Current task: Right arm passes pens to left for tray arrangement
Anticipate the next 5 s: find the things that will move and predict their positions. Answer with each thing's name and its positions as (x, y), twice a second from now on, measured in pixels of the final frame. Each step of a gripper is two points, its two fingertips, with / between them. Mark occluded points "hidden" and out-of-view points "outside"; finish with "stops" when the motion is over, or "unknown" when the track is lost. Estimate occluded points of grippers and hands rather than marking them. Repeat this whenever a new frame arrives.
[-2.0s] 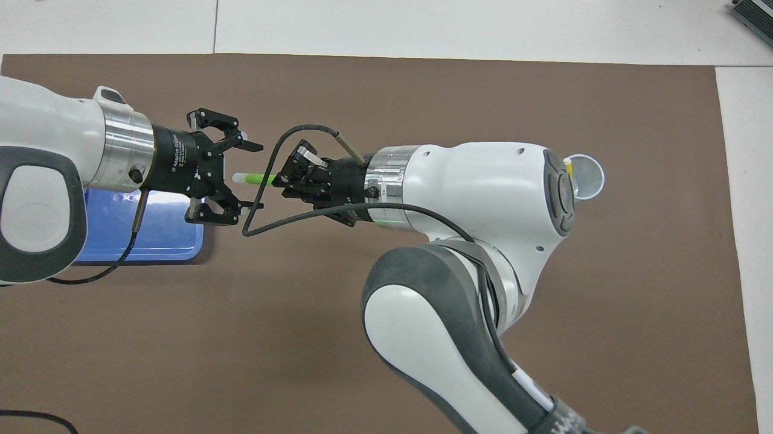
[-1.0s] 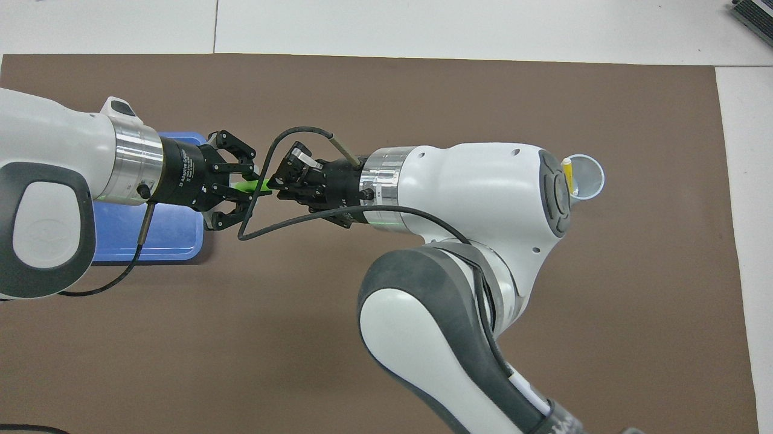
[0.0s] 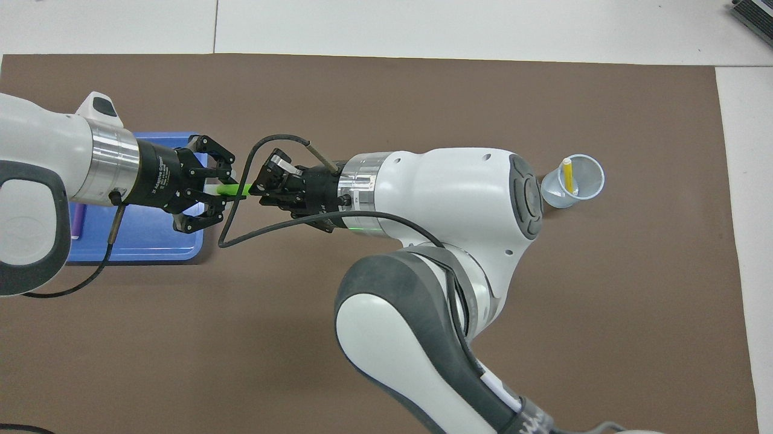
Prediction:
green pen: (245, 189) (193, 196) (186, 203) (232, 242) (239, 247) (239, 247) (239, 247) (239, 247) (240, 246) (245, 234) (249, 218)
robot's left gripper: (243, 190)/(242, 195) (186, 191)/(185, 196) (171, 199)/(169, 204) (120, 207)/(117, 211) (138, 204)/(134, 208) (218, 188)/(192, 222) (227, 205)/(209, 238) (237, 222)/(222, 254) (260, 227)/(250, 252) (258, 232)/(255, 241) (262, 214)/(260, 223)
robot's right gripper: (263, 197)/(255, 189) (298, 190)/(269, 160) (307, 197)/(266, 155) (317, 197)/(274, 158) (332, 189)/(290, 149) (385, 191)/(341, 158) (498, 192)/(449, 182) (560, 180)/(510, 176) (584, 168)/(535, 177) (601, 142)/(553, 154) (606, 129)/(560, 142)

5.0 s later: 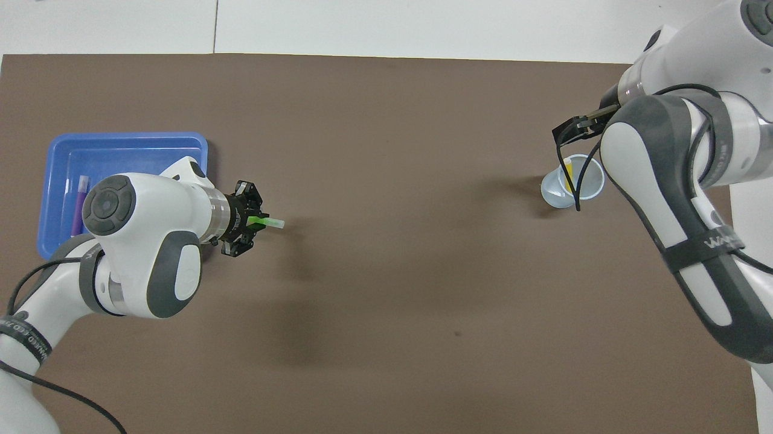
green pen: (251, 219) (226, 207) (126, 181) (119, 180) (120, 184) (123, 189) (126, 194) (126, 197) (124, 194) (116, 196) (109, 198)
robot's left gripper: (264, 215)/(262, 224) (191, 183)/(192, 193) (134, 170)/(137, 180) (122, 168)/(127, 177) (126, 175)/(132, 183) (126, 178)/(132, 186) (131, 186)/(137, 193) (134, 186)/(139, 193) (132, 184)/(137, 192) (123, 184)/(129, 191) (110, 186)/(118, 191)
robot's right gripper: (604, 129)/(558, 142) (621, 132)/(574, 147) (639, 139)/(592, 152) (623, 141)/(580, 155) (614, 142)/(573, 156) (587, 151)/(559, 162) (576, 157)/(551, 166) (575, 161)/(554, 169) (572, 165)/(558, 171) (570, 166)/(562, 169) (581, 155)/(572, 158)

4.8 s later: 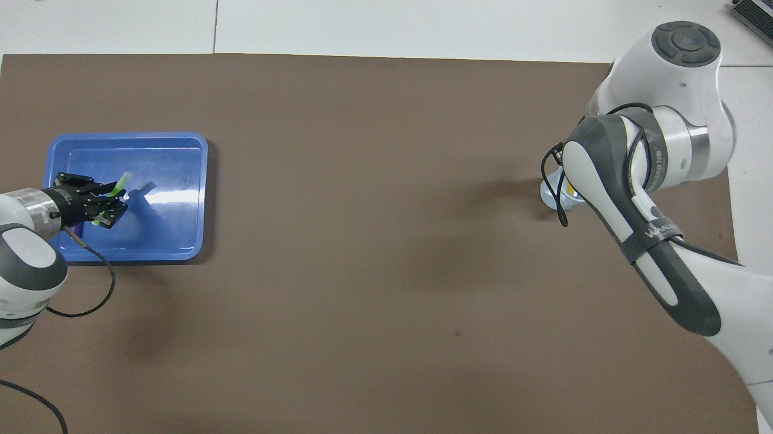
green pen: (111, 198) (105, 198) (104, 200) (118, 207) (116, 212) stops
yellow pen: (571, 178) (584, 166) (595, 154) (602, 147) (596, 153) (591, 162) (502, 159) (406, 159) (375, 168) (339, 186) (306, 197)
robot's left gripper: (115, 185)/(122, 191) (100, 186)/(109, 189) (106, 189)/(115, 191) (114, 197)/(123, 198) (100, 198)/(130, 203) (86, 174)/(129, 186) (80, 149)/(116, 184) (97, 141)/(116, 186) (119, 138)/(119, 185) (125, 140)/(115, 185) (123, 149)/(105, 192)
robot's right gripper: (574, 162)/(566, 165) (593, 144)/(585, 148) (607, 134)/(598, 138) (605, 133)/(595, 138) (600, 139)/(590, 145) (587, 147)/(576, 152) (522, 154)/(511, 154) (419, 155)/(411, 148) (386, 169)/(379, 160) (356, 184)/(350, 175) (316, 201)/(311, 192)

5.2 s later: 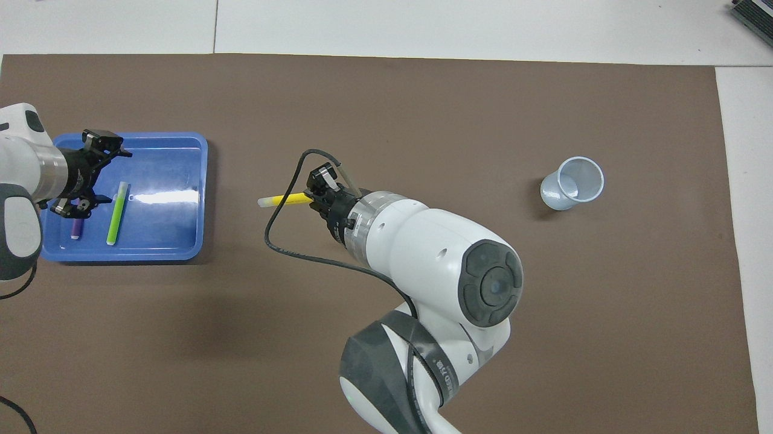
yellow pen: (297, 198) (283, 181) (268, 175) (260, 177) (260, 177) (260, 177) (259, 178) (253, 178) (232, 180) (191, 192) (158, 199)
robot's left gripper: (126, 154)/(108, 196) (160, 123)/(165, 170) (197, 119)/(207, 166) (234, 120)/(242, 169) (234, 145)/(234, 191) (248, 151)/(247, 192) (257, 173)/(257, 182) (255, 172)/(254, 182) (229, 169)/(228, 178) (192, 180)/(186, 187) (162, 187)/(153, 190)
robot's right gripper: (315, 200)/(310, 190) (308, 181)/(305, 170) (285, 184)/(282, 174) (281, 182)/(278, 172) (281, 183)/(278, 172) (281, 183)/(279, 173) (281, 183)/(279, 173) (283, 187)/(278, 170) (297, 204)/(281, 152) (385, 208)/(349, 169) (521, 209)/(469, 183)

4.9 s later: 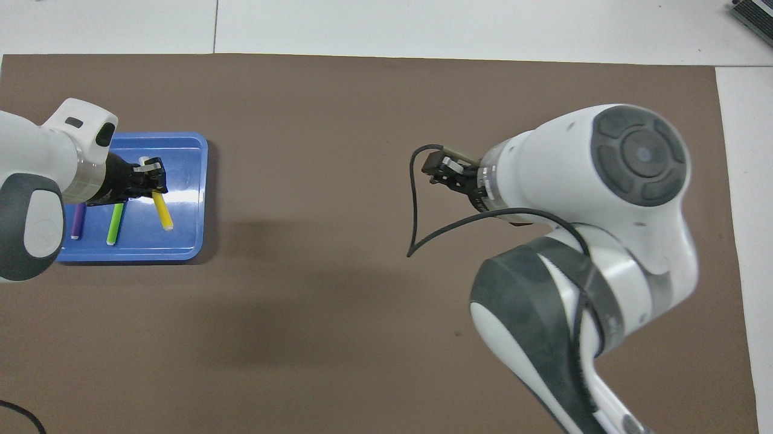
robot's left gripper: (163, 187)/(155, 191) (160, 189)/(152, 190) (168, 204)/(161, 204) (172, 208)/(164, 208) (172, 208)/(164, 208) (180, 199)/(148, 201) (169, 181)/(124, 183) (164, 178)/(119, 181) (146, 176)/(99, 181) (123, 165)/(72, 170) (102, 152)/(47, 157)
robot's right gripper: (483, 208)/(434, 178) (595, 214)/(536, 198) (630, 202)/(571, 194) (631, 202)/(572, 194) (633, 202)/(574, 194) (633, 202)/(573, 194) (638, 201)/(577, 193) (649, 200)/(588, 191) (651, 199)/(590, 190) (672, 198)/(608, 197) (676, 198)/(612, 196)

